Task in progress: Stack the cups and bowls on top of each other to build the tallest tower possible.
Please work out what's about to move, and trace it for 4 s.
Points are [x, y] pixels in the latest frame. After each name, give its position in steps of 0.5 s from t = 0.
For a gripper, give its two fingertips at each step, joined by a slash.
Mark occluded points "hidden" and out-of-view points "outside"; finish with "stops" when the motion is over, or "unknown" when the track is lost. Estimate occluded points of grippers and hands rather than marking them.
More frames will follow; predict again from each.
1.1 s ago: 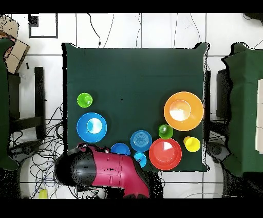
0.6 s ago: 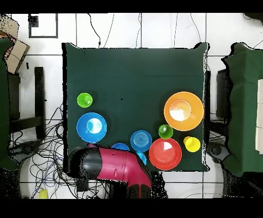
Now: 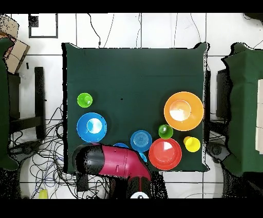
gripper: [100, 147]/[109, 149] [104, 145]/[112, 148] [108, 145]/[116, 147] [111, 145]/[118, 148] [112, 144]/[120, 147] [114, 145]/[121, 148] [116, 146]/[123, 149] stops

